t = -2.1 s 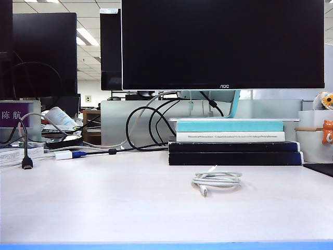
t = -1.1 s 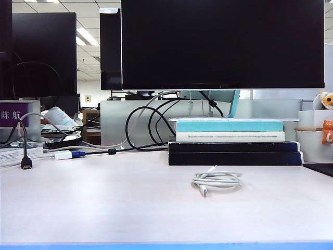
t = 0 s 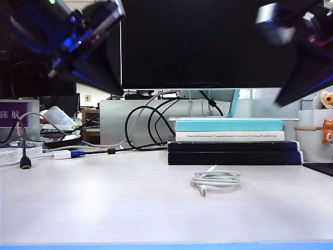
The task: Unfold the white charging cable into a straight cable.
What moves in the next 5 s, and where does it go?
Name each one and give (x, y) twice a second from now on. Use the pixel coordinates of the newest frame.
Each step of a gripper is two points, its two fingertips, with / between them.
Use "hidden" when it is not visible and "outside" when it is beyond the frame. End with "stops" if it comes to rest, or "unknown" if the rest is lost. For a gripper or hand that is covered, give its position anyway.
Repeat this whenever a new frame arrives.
white charging cable: (216, 180) (216, 180) (216, 180) (216, 180) (218, 178) (223, 147) (224, 49) (209, 22) (197, 16) (189, 26) (194, 7)
robot's left gripper: (121, 93)/(122, 93) (127, 96)/(130, 94) (129, 100)/(150, 79) (132, 109)/(151, 89) (137, 106)/(155, 84) (130, 110)/(150, 93) (162, 68)/(174, 40) (178, 27)/outside (177, 26)/(177, 24) (176, 27)/(177, 25) (176, 4)/(177, 1)
robot's right gripper: (280, 100)/(281, 101) (263, 154)/(264, 154) (234, 155)/(234, 150) (228, 174)/(227, 168) (220, 191)/(219, 186) (219, 157)/(219, 156) (217, 41)/(217, 42) outside outside outside/(194, 4) outside/(216, 2)

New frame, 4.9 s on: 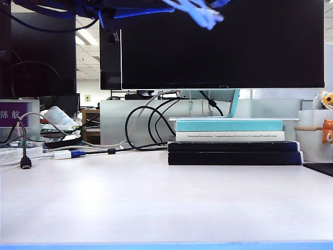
white charging cable: (194, 7) (194, 7) (197, 6) (204, 11) (199, 19) (199, 14) (204, 11) (196, 9) (192, 5) (195, 3) (198, 5)
robot's left gripper: (177, 4)/(177, 1) (177, 1)/outside outside (174, 29)/outside (179, 33)/outside (204, 9)/outside outside (195, 10)/outside (179, 8)/outside outside outside
robot's right gripper: outside/(214, 1) outside/(216, 1) outside (210, 2)/(211, 4) (218, 11)/(219, 12) (210, 5)/(211, 5) (213, 5)/(214, 6) outside outside outside outside

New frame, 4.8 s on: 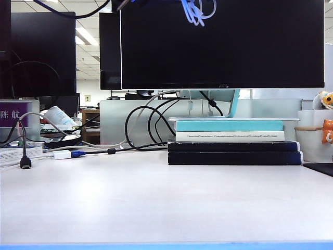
white charging cable: (198, 5) (198, 5) (193, 6) (180, 13) (179, 19) (191, 14) (192, 4) (213, 1) (225, 0) (218, 7) (217, 23)
robot's left gripper: outside outside outside (152, 13)/(153, 12) (172, 5)/(173, 3) outside outside outside outside outside (145, 37)/(170, 1)
robot's right gripper: outside outside (232, 1)/(234, 1) (235, 3)/(250, 5) outside (248, 13)/(267, 9) (237, 10)/(250, 13) (234, 7)/(244, 12) (234, 5)/(238, 10) (237, 17)/(237, 18) (243, 17)/(244, 17)

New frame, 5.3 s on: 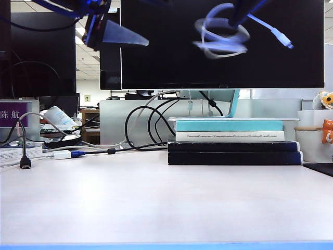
white charging cable: (227, 35) (195, 48) (168, 60) (173, 23) (184, 6) (181, 5) hidden hidden hidden hidden (215, 37)
robot's left gripper: (148, 41)/(172, 4) (161, 22)/outside (162, 46)/(163, 45) outside outside outside outside outside outside outside (179, 46)/(208, 28)
robot's right gripper: (235, 21)/(235, 21) outside outside outside outside outside outside outside outside outside outside

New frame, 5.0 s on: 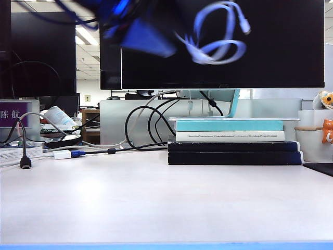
white charging cable: (215, 37) (219, 45) (236, 126) (239, 147) (234, 150) (228, 150) (225, 147) (182, 148) (129, 151) (136, 151) (142, 150)
robot's left gripper: (175, 48)/(204, 33) (146, 29)/(174, 15) (153, 2)/outside outside outside outside outside outside outside outside outside
robot's right gripper: outside outside outside outside outside outside outside (190, 39)/(196, 41) (173, 18)/(189, 30) outside outside

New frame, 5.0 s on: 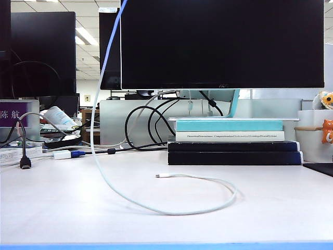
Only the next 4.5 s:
white charging cable: (142, 150) (145, 149) (129, 148) (54, 169) (47, 162) (81, 182) (87, 182) (87, 184) (86, 184) (84, 185)
robot's left gripper: outside outside outside outside outside (145, 27)/(152, 17) (109, 55)/(143, 32) (14, 89)/(47, 80) outside outside

